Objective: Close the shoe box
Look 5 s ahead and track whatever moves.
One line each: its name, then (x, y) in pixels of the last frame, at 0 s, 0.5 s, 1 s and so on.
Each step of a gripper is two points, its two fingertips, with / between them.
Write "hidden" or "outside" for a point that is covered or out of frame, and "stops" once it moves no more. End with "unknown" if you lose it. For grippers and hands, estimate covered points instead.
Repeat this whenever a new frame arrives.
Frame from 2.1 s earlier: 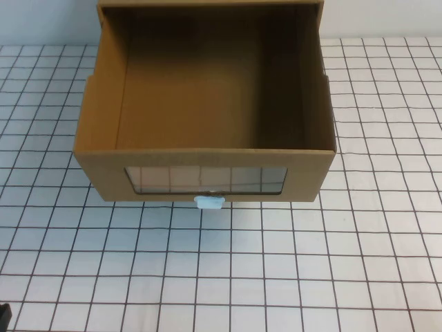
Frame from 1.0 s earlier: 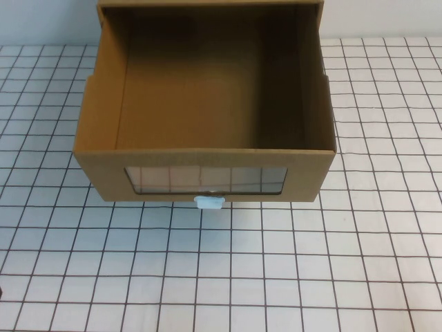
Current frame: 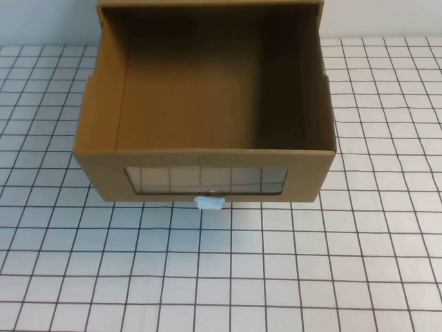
brown cardboard shoe box drawer with window: (205, 104) (205, 104) (205, 104) (205, 104) (205, 104) (206, 100) (209, 92) (211, 81) (212, 66) (213, 58) (213, 53)
right gripper: outside outside outside outside outside (228, 185)/(230, 196) (180, 170)/(182, 179) (151, 147)/(153, 154) (151, 112)/(153, 119) (152, 88)/(154, 95) (159, 74)/(161, 81)

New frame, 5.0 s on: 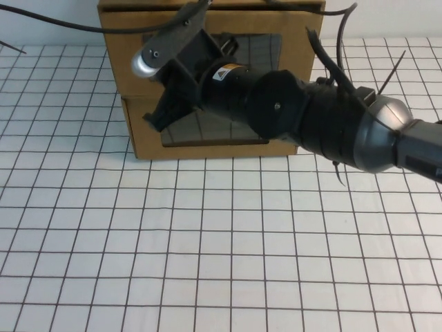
right gripper: (159, 74)/(161, 81) (175, 59)/(177, 66) (179, 44)/(181, 52) outside outside outside outside outside outside outside outside

